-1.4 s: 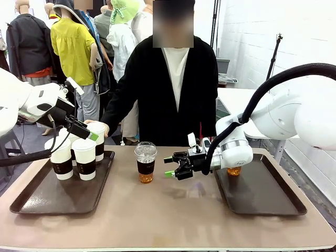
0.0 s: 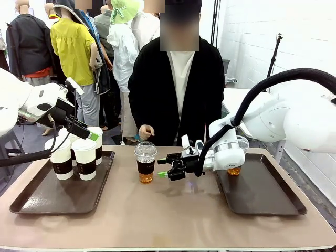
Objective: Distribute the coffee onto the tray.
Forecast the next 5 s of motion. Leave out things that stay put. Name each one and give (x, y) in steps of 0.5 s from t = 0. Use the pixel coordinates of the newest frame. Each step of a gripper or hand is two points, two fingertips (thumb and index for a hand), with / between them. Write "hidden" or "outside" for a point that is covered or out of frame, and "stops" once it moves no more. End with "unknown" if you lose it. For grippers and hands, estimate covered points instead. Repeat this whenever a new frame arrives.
clear cup of iced coffee: (145, 162) (145, 162) (145, 162) (145, 162) (145, 162) (145, 162) (144, 162) (146, 159) (162, 158) (176, 159) (184, 161)
hand on the left: (153, 134)/(148, 137) (146, 138)/(141, 141) (139, 142)/(135, 145) (133, 144)/(129, 149) outside outside outside outside outside outside outside
robot's right gripper: (157, 163)/(158, 175) (155, 160)/(155, 172) (152, 160)/(152, 171) (149, 159)/(149, 171) (145, 159)/(145, 171) (143, 161)/(142, 169) (142, 161)/(141, 168) (145, 158)/(144, 165) (159, 156)/(159, 163) (178, 159)/(177, 166) (178, 161)/(177, 168)

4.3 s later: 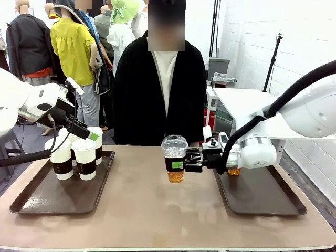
clear cup of iced coffee: (175, 158) (179, 160) (195, 161) (215, 162) (232, 164) (236, 169) (241, 173) (244, 177) stops
hand on the left: outside outside outside outside outside outside outside (133, 147)/(129, 152) (138, 146)/(134, 151) (141, 146)/(137, 151) (141, 146)/(137, 151)
robot's right gripper: (173, 158)/(172, 165) (178, 160)/(177, 167) (184, 160)/(183, 167) (211, 160)/(210, 167) (231, 165)/(230, 172) (240, 174)/(239, 183) (241, 174)/(241, 183) (241, 176)/(240, 184) (239, 176)/(239, 184) (240, 180)/(240, 191) (245, 181)/(244, 192)

